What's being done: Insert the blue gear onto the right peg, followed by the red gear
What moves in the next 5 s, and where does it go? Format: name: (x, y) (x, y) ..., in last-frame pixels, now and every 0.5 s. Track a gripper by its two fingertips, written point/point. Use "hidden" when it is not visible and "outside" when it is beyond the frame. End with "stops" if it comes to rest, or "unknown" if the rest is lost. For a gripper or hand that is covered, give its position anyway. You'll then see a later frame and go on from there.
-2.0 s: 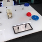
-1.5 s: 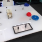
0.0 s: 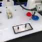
large blue gear: (35, 18) (35, 18) (35, 18) (36, 18) (36, 17) (38, 16) (37, 16) (33, 17) (29, 19) (27, 22) (25, 24)
gripper: (34, 15)/outside (33, 18)/(41, 17) (33, 19)/(41, 17) (32, 18)/(40, 17) (34, 18)/(39, 17) (35, 16)/(41, 15) (34, 16)/(40, 15) (29, 17)/(37, 15) (24, 19)/(32, 18) (22, 23)/(30, 22) (20, 24)/(28, 23)

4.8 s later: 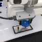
large blue gear: (26, 23) (25, 24) (26, 23) (26, 24) (27, 24) (26, 26) (26, 27) stops
gripper: (21, 24)/(28, 23) (20, 24)/(28, 23) (21, 24)/(29, 23) (21, 24)/(29, 23) (22, 24)/(30, 23) (22, 26)/(29, 25) (21, 27)/(29, 26) (21, 25)/(32, 23) (22, 19)/(33, 17) (24, 15)/(34, 14) (27, 13)/(36, 12)

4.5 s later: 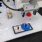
red gear: (29, 14) (29, 14) (29, 14) (29, 14) (29, 14) (29, 14) (30, 13) (32, 12) (31, 12) (30, 14) (29, 17)
gripper: (24, 16)/(34, 14) (27, 13)/(36, 12) (28, 13)/(37, 12) (26, 14)/(34, 13) (25, 15)/(33, 13) (27, 14)/(32, 14) (29, 13)/(33, 12) (29, 12)/(34, 11) (28, 12)/(33, 12) (26, 14)/(32, 13) (25, 18)/(31, 17)

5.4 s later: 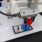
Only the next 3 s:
red gear: (29, 21) (28, 23) (28, 23) (27, 24) (26, 24) (26, 25) (26, 26)
gripper: (26, 22)/(31, 21) (25, 24)/(30, 23) (24, 24)/(30, 23) (24, 23)/(29, 22) (23, 25)/(28, 24) (23, 26)/(28, 25) (23, 26)/(28, 25)

